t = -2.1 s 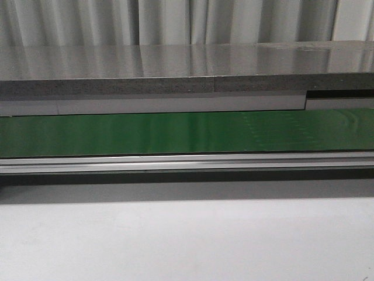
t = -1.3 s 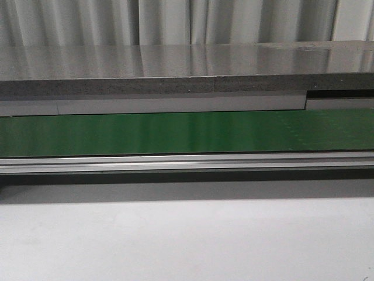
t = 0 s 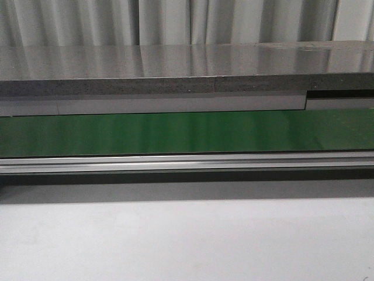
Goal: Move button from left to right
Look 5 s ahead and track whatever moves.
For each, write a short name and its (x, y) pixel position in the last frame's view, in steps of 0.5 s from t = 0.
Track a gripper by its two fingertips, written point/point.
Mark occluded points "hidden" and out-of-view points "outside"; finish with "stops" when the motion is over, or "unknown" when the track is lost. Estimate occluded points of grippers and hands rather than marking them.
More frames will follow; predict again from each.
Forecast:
black push button with orange cap: hidden hidden hidden (3, 125) (21, 125) (42, 125) (67, 124) (92, 124) (116, 123) (141, 123) (166, 122)
robot's left gripper: outside outside outside/(10, 132) outside/(13, 86) outside outside stops

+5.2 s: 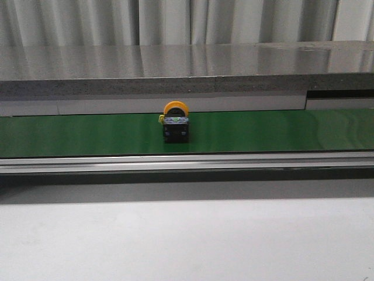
black push button with orange cap: (176, 122) (201, 121) (225, 121) (251, 120) (273, 120) (292, 110) (335, 60) hidden hidden hidden hidden
robot's right gripper: outside outside (335, 14)/outside (257, 77)/(291, 77) (253, 121)/(285, 117) (263, 137)/(285, 133) (345, 66)/(369, 61) outside outside outside outside

